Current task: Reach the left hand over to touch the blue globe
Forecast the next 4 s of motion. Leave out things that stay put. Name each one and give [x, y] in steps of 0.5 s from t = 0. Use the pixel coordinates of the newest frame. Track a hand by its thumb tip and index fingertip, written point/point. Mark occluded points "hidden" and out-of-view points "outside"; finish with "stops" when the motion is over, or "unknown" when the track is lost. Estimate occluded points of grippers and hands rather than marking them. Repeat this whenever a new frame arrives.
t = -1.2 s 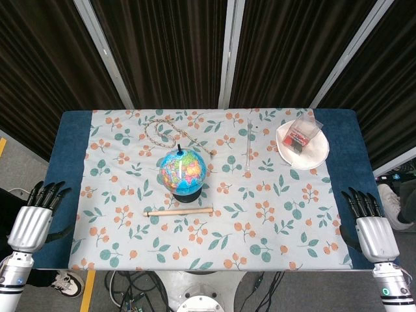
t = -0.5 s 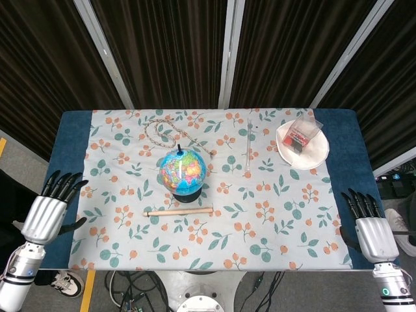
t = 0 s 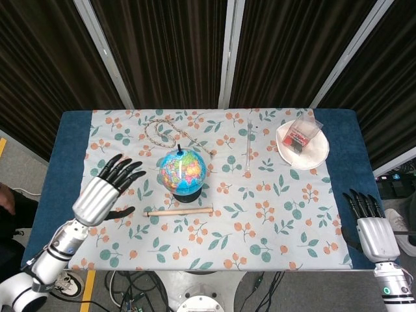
left robot hand: [135, 208]/[146, 172] [164, 214]/[180, 181] [171, 216]/[189, 183] [165, 214]/[181, 181] [154, 210]/[167, 176] [157, 209]/[171, 175] [174, 211]/[191, 178] [171, 210]/[187, 177] [157, 207]/[171, 173]

